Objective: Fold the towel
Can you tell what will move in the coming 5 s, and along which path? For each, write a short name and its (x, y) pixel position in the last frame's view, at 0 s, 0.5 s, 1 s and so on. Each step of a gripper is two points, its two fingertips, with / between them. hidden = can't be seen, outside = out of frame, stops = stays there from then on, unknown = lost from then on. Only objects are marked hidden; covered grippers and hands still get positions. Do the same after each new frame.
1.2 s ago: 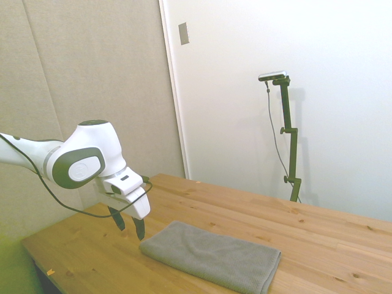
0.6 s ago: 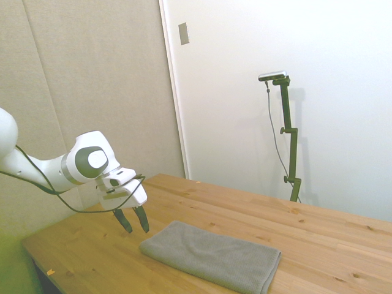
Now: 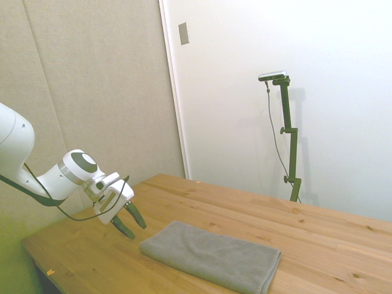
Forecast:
gray towel: (214, 255) (214, 255) (214, 255) (214, 255) (214, 255) (213, 255) (213, 252) (216, 250) (219, 248) (230, 254) (240, 260)
gripper: (143, 227)/(132, 236) (145, 227)/(134, 239) (156, 232)/(146, 244) (163, 235)/(153, 247) (162, 239)/(154, 248) (160, 244)/(155, 248) (159, 234)/(158, 234) (172, 208)/(172, 208) (187, 200)/(187, 200) (215, 220)/(215, 220) (237, 232)/(236, 232)

